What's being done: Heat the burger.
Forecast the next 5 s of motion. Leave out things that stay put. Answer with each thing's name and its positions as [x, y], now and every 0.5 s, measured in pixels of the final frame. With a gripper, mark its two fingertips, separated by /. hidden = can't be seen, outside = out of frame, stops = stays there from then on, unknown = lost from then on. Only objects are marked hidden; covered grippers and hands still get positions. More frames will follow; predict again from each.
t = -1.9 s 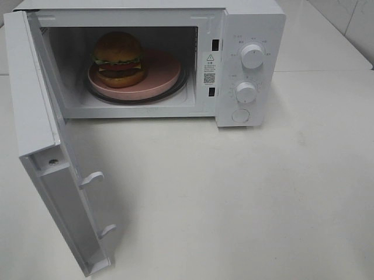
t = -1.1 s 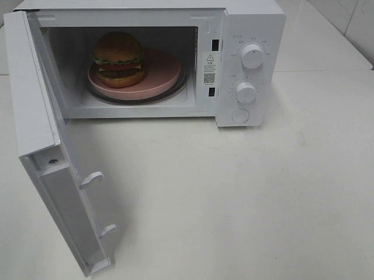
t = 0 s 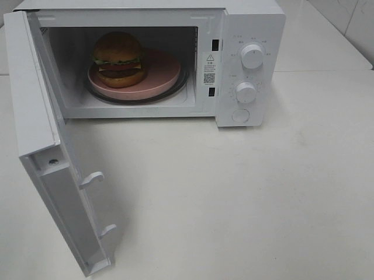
white microwave door: [54, 140] [54, 140] [54, 140] [54, 140] [54, 140] [54, 140] [54, 140] [54, 140] [87, 121] [119, 93] [123, 75]
left gripper: outside outside outside outside outside outside outside [6, 89]/[10, 92] [43, 90]/[48, 93] [98, 70]/[103, 73] [149, 48]/[155, 51]

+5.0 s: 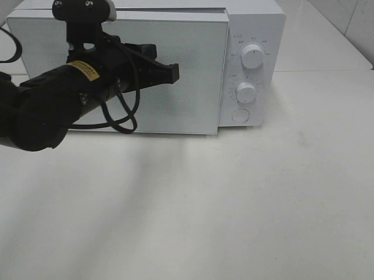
left gripper: [149, 48]/[155, 51] [182, 41]/[188, 44] [188, 44]/[194, 47] [177, 48]/[183, 51] [193, 71]/[202, 75] [162, 116]/[172, 121] outside outside outside outside outside

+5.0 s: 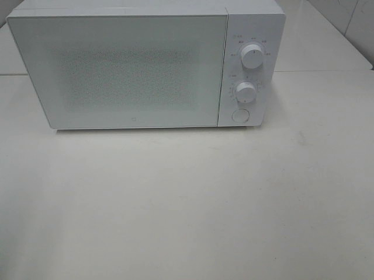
right gripper: outside outside outside outside outside outside outside outside outside [359, 50]/[373, 48] [336, 59]/[373, 58]

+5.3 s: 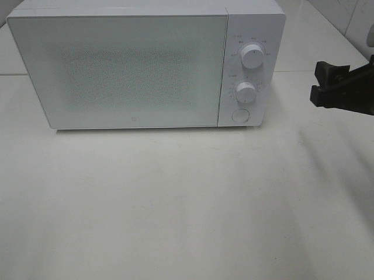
right gripper: [320, 66]/[372, 65] [287, 90]/[342, 89] [258, 90]/[316, 89] [242, 91]/[300, 89] [230, 92]/[286, 91] [225, 88]/[278, 87] [225, 87]/[275, 87] [225, 93]/[269, 92] [232, 92]/[261, 92] [236, 89]/[256, 94] [242, 84]/[250, 100]

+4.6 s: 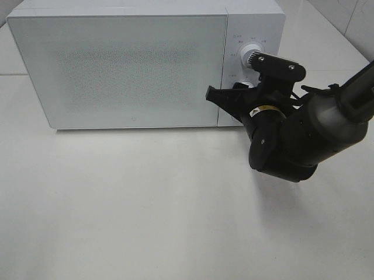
right gripper: [237, 88]/[255, 96] [243, 83]/[249, 101] [248, 83]/[244, 102] [248, 83]/[244, 102] [248, 79]/[243, 110] [240, 77]/[244, 119] [223, 85]/[237, 112] [227, 100]/[234, 101] [261, 104]/[270, 99] [327, 104]/[339, 96] outside

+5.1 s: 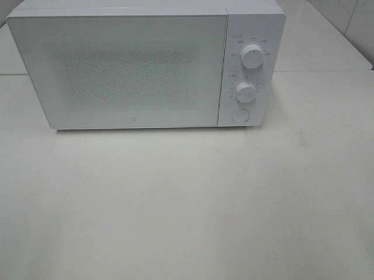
right gripper: outside outside outside outside outside outside [348, 70]/[373, 67] [320, 80]/[363, 77] [293, 96]/[347, 93] [266, 120]/[324, 119] [277, 135]/[305, 125]

